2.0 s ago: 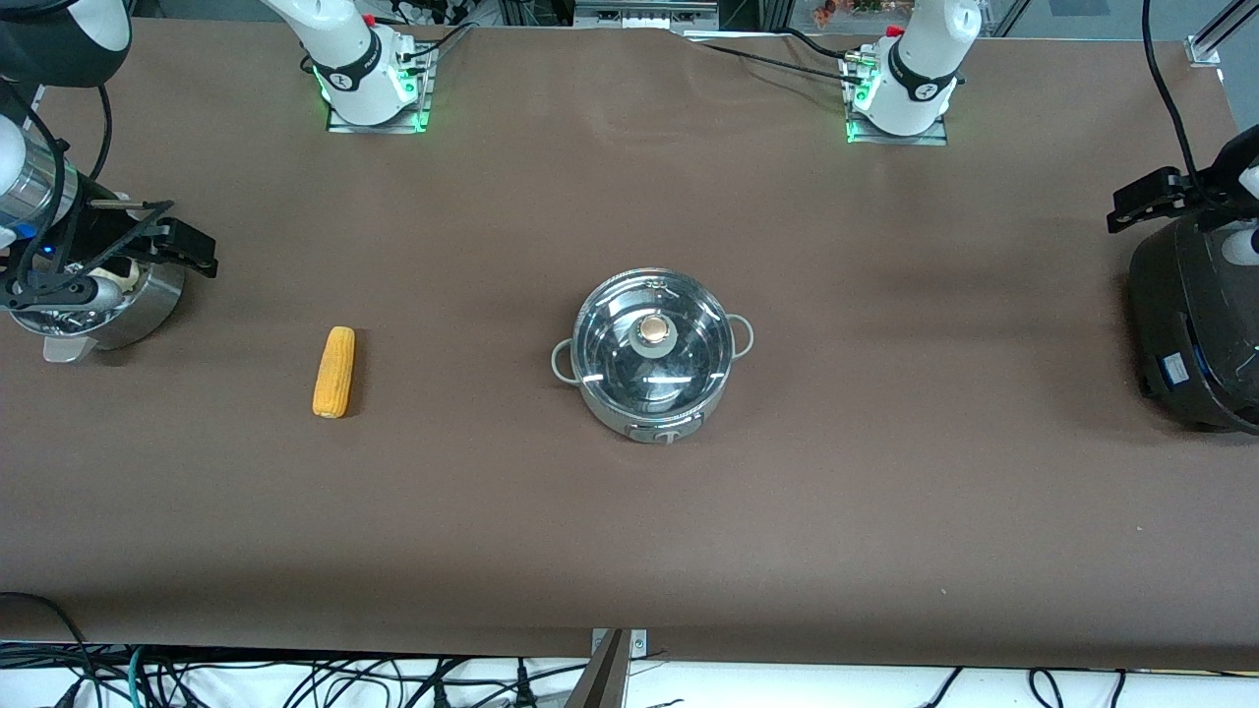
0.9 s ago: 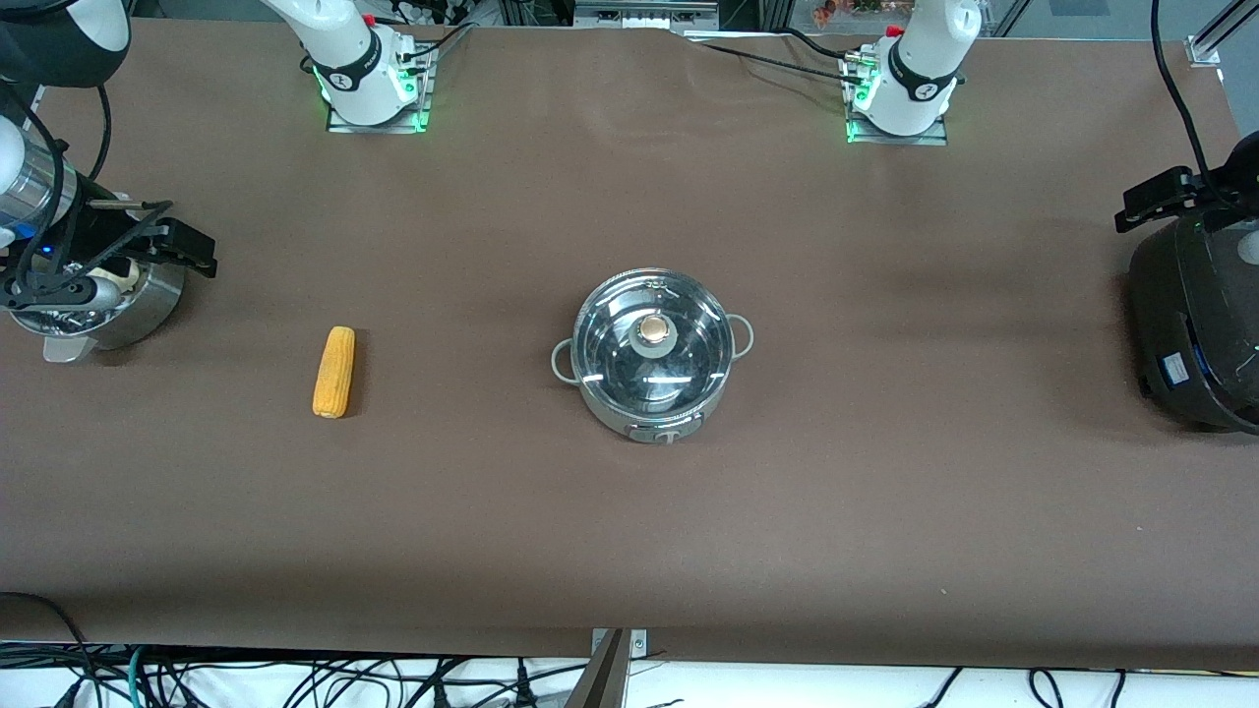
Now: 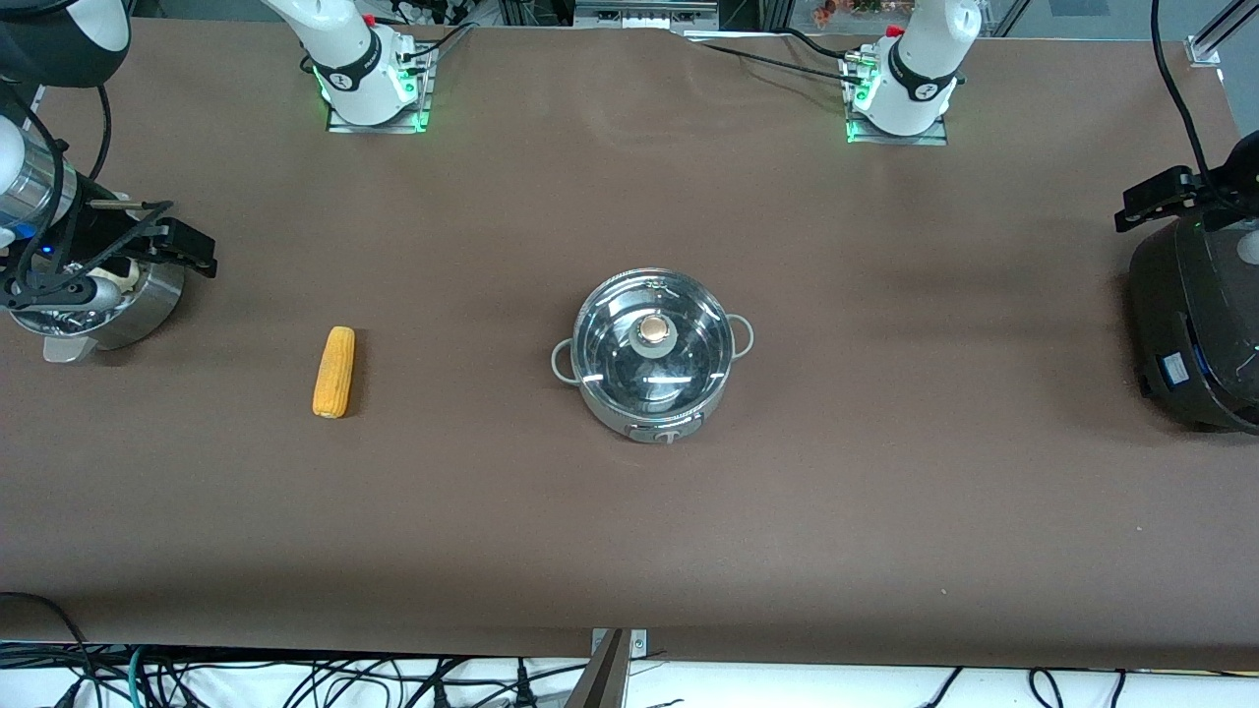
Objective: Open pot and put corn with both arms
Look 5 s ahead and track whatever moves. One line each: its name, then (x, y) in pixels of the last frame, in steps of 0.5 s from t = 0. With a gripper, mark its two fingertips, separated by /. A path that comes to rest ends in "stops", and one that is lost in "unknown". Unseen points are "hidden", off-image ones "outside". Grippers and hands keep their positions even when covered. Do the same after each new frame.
robot's left gripper: (1121, 222)/(1203, 222) (1121, 222)/(1204, 222) (1121, 222)/(1204, 222) (1122, 222)/(1204, 222) (1113, 223)/(1194, 224) (1096, 232)/(1174, 234) (950, 242)/(1021, 238) (773, 286)/(838, 273) (654, 323)/(712, 307) (632, 342)/(689, 326) (621, 338)/(674, 321)
robot's right gripper: (130, 270)/(209, 270) (131, 270)/(210, 270) (130, 270)/(209, 271) (123, 270)/(202, 272) (125, 297)/(204, 298) (156, 335)/(228, 338) (214, 363)/(276, 366) (257, 369)/(313, 373) (289, 386)/(341, 390) (305, 387)/(355, 391) (310, 379)/(359, 382)

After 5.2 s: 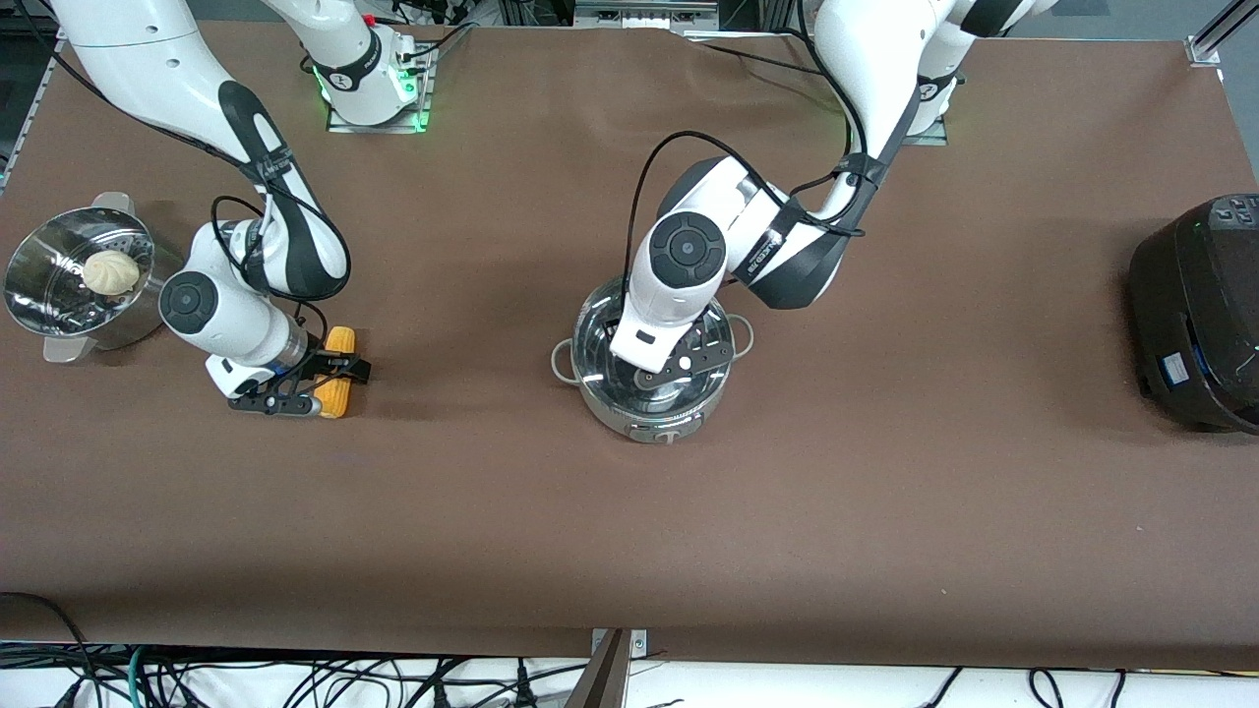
yellow corn cob: (334, 372) (334, 372) (327, 372) (327, 377) (307, 377) (343, 347) (475, 304) (603, 296) (643, 330) (648, 341) (653, 352)
glass pot lid with knob: (653, 344) (653, 344) (657, 344) (730, 340) (879, 340) (971, 348) (984, 376) (960, 389) stops
robot's left gripper: (626, 339)/(670, 325) (635, 339)/(666, 329) (640, 339)/(669, 329) (712, 334)/(745, 324) (884, 332)/(918, 328) (979, 337)/(1013, 339) (979, 372)/(1009, 376) (957, 381)/(986, 387) (951, 377)/(991, 385) (977, 339)/(1035, 350) (1040, 272)/(1109, 283)
robot's right gripper: (312, 374)/(361, 378) (301, 376)/(349, 379) (315, 379)/(338, 381) (317, 386)/(335, 387) (296, 390)/(315, 390) (301, 362)/(324, 363) (481, 304)/(504, 301) (584, 300)/(607, 298) (629, 334)/(651, 332) (638, 350)/(660, 349) (641, 360)/(662, 359)

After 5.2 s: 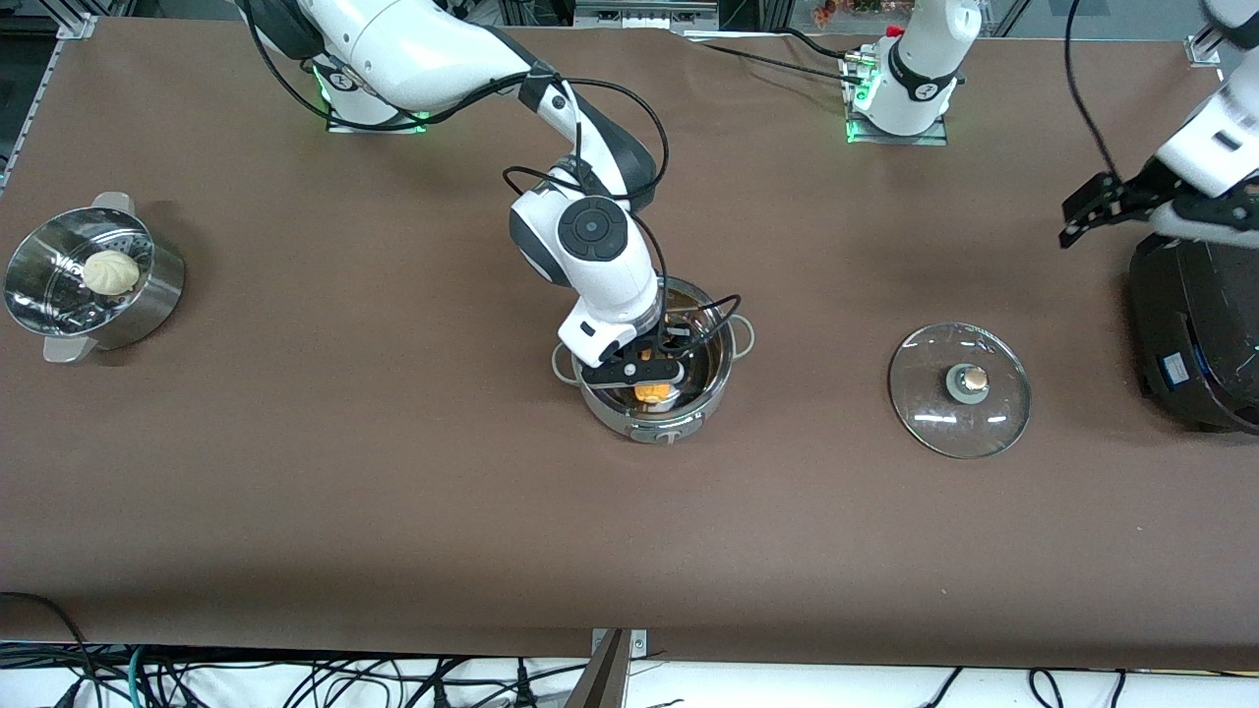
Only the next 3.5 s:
robot's left gripper: (1066, 242)/(1139, 253) (1145, 169)/(1236, 178) (1150, 197)/(1241, 204) (1122, 221)/(1210, 231) (1088, 226)/(1173, 233) (1080, 238)/(1162, 244) stops
robot's right gripper: (642, 362)/(662, 361) (642, 364)/(662, 363) (618, 370)/(671, 365) (582, 368)/(642, 360) (368, 356)/(441, 341) (177, 341)/(256, 333) (102, 295)/(178, 294) (90, 232)/(167, 232)

